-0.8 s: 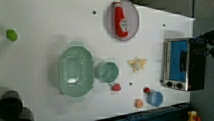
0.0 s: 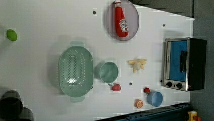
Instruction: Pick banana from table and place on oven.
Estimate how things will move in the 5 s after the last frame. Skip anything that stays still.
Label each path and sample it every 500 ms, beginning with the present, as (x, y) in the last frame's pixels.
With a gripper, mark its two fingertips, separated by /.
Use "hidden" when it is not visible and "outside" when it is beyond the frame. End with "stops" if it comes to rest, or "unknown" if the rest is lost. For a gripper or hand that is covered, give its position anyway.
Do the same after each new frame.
peeled toy banana: (137, 65) (137, 65) (137, 65) (137, 65) (138, 66) (144, 63) (162, 60) (196, 61) (203, 67) (203, 67) (203, 61)
black robot gripper: outside outside (147, 61)/(154, 71) (140, 62)/(146, 71) (134, 64)/(140, 70) (140, 62)/(147, 66) (158, 59)/(165, 63) (192, 59)/(200, 64) (199, 66)/(207, 69) (199, 66)/(206, 69) (199, 60)/(206, 64)

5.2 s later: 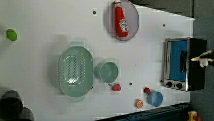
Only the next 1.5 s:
black robot gripper: (199, 57)/(206, 62) (205, 60)/(211, 63) (212, 63)/(213, 65) outside

